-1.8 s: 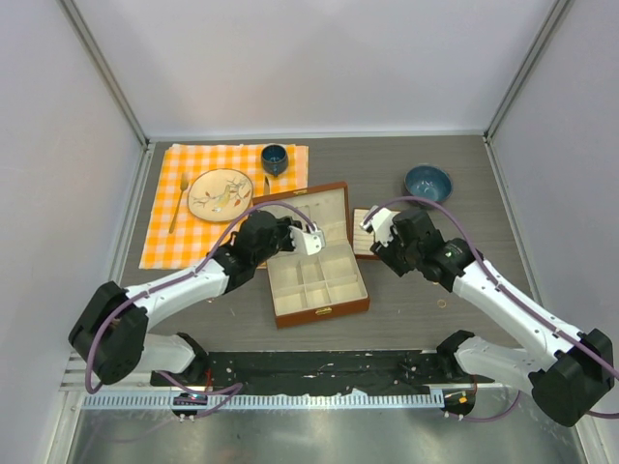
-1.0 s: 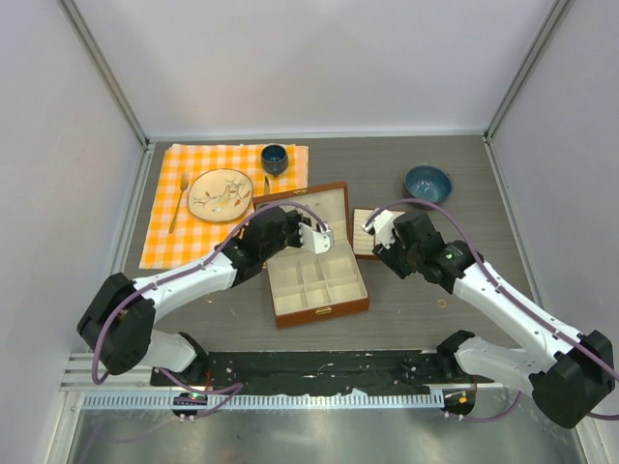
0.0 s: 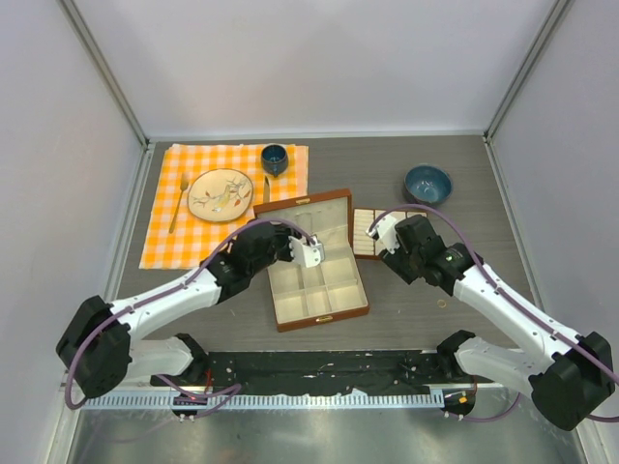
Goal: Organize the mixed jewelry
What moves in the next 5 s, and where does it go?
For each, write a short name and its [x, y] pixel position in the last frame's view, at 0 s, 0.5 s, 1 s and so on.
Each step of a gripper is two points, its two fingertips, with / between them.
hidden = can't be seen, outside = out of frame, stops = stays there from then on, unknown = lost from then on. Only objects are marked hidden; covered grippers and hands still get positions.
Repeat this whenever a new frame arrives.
brown wooden jewelry box: [311, 259] [311, 260] [311, 260] [311, 261] [307, 256] [303, 250] stops
robot's left gripper: [287, 224]/[288, 228] [278, 250]/[278, 259] [279, 265]/[279, 274] [285, 262]/[284, 270] [277, 252]/[276, 260] [281, 255]/[279, 261] [292, 268]/[289, 275] [292, 269]/[290, 277] [292, 261]/[290, 270] stops
robot's right gripper: [404, 268]/[416, 254] [409, 268]/[422, 254] [427, 270]/[440, 257] [440, 283]/[451, 270] [437, 285]/[448, 273] [434, 281]/[443, 269] stops

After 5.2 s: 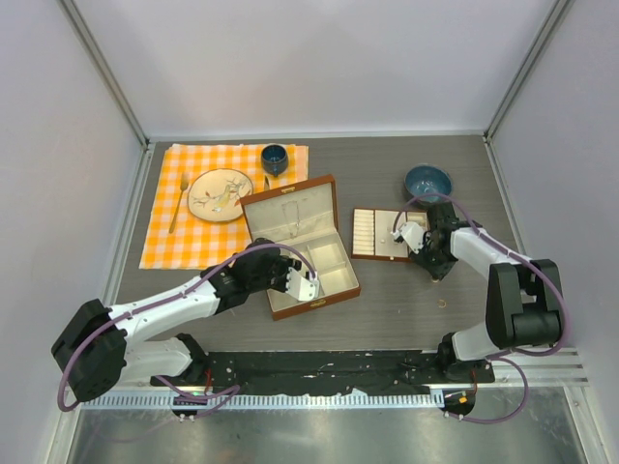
robot's left gripper: [288, 258]/[287, 267] [287, 257]/[287, 265] [296, 247]/[298, 255] [301, 245]/[304, 253] stops
robot's right gripper: [435, 277]/[439, 272] [436, 276]/[436, 276] [426, 269]/[426, 269] [427, 273]/[430, 269] [429, 276]/[433, 271] [429, 276]/[433, 271] [432, 280]/[434, 275] [432, 281]/[435, 277] stops

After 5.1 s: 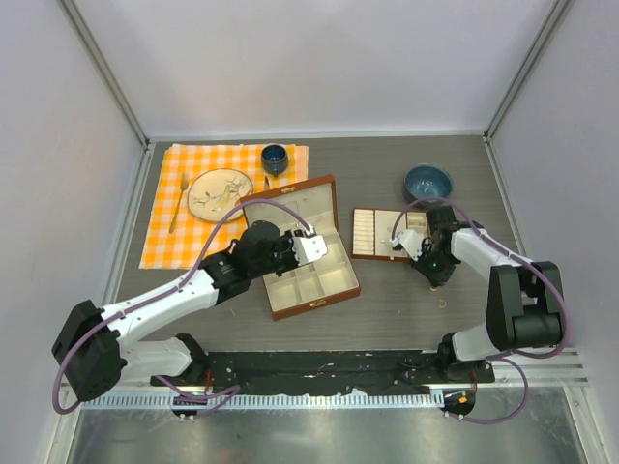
small gold ring: [433, 288] [433, 288] hidden hidden [368, 212] hidden hidden hidden hidden hidden hidden
robot's left gripper: [300, 244]/[303, 254] [300, 245]/[303, 255] [309, 248]/[313, 257] [341, 227]/[347, 235] [347, 225]/[358, 235] [353, 212]/[366, 222] [354, 209]/[366, 217] [355, 209]/[364, 215] [356, 209]/[363, 213] [359, 211]/[359, 212] [359, 213]/[359, 213]
robot's right gripper: [435, 284]/[435, 283] [434, 283]/[434, 283] [424, 250]/[424, 250] [383, 225]/[383, 225] [372, 209]/[372, 209] [364, 208]/[364, 208] [363, 208]/[363, 208] [363, 208]/[363, 208] [363, 208]/[363, 208] [364, 211]/[364, 211] [365, 213]/[371, 208]

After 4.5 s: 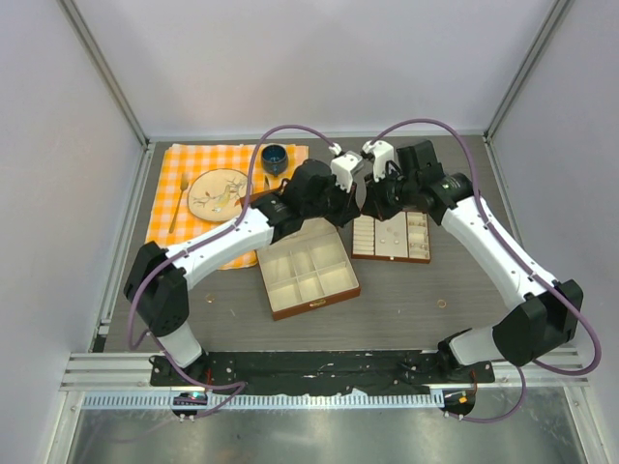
robot's left gripper: [359, 211]/[359, 212] [356, 214]/[356, 215] [351, 229]/[351, 229] [351, 234]/[351, 234] [351, 234]/[351, 235] [351, 235]/[351, 235] [351, 235]/[351, 235] [352, 234]/[352, 235] [322, 214]/[328, 230] [299, 215]/[307, 232] [283, 209]/[294, 227]
robot's right gripper: [364, 212]/[364, 212] [365, 213]/[373, 207] [361, 225]/[367, 216] [358, 235]/[362, 226] [355, 236]/[359, 226] [353, 234]/[356, 225] [351, 230]/[353, 226] [351, 228]/[351, 228] [364, 216]/[364, 216] [378, 209]/[378, 209] [374, 206]/[374, 206]

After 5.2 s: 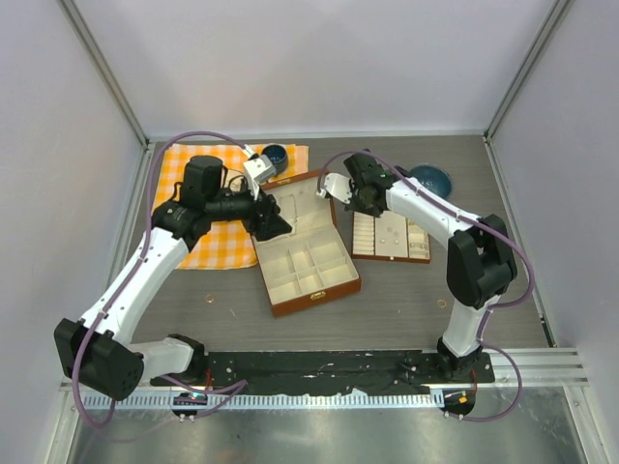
brown wooden jewelry box: [301, 244] [301, 246] [301, 247] [301, 247] [301, 247] [301, 248] [294, 255] [288, 262] [282, 260] stops
robot's left gripper: [280, 210]/[291, 227] [277, 219]/[289, 235] [255, 209]/[270, 225] [222, 214]/[242, 230] [227, 207]/[247, 223] [235, 203]/[250, 212] [250, 203]/[252, 204] [247, 202]/[249, 203] [235, 202]/[238, 203] [225, 201]/[237, 205] [213, 202]/[239, 210]
robot's right gripper: [374, 208]/[374, 208] [386, 224]/[386, 224] [403, 222]/[403, 222] [404, 219]/[404, 219] [403, 217]/[403, 217] [402, 217]/[402, 217] [391, 214]/[391, 214] [377, 208]/[377, 208] [371, 220]/[371, 220] stops

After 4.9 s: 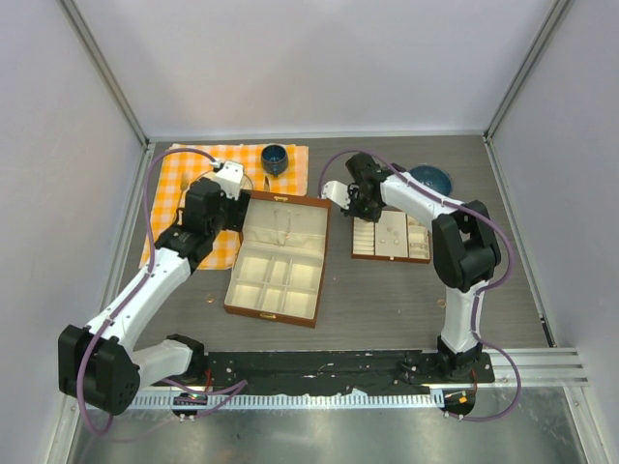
robot's left gripper: [215, 202]/[240, 209] [209, 199]/[236, 207] [207, 198]/[235, 206] [201, 192]/[229, 199] [199, 191]/[227, 197] [197, 191]/[226, 197] [195, 191]/[225, 197] [194, 191]/[223, 197] [192, 190]/[222, 196] [191, 189]/[221, 194] [204, 187]/[233, 196]
robot's right gripper: [368, 220]/[368, 220] [367, 220]/[367, 220] [367, 221]/[367, 221] [367, 220]/[367, 220] [369, 219]/[369, 219] [368, 219]/[368, 219] [365, 220]/[365, 220] [364, 221]/[364, 221] [364, 223]/[365, 215] [365, 222]/[367, 215] [386, 215]/[390, 207]

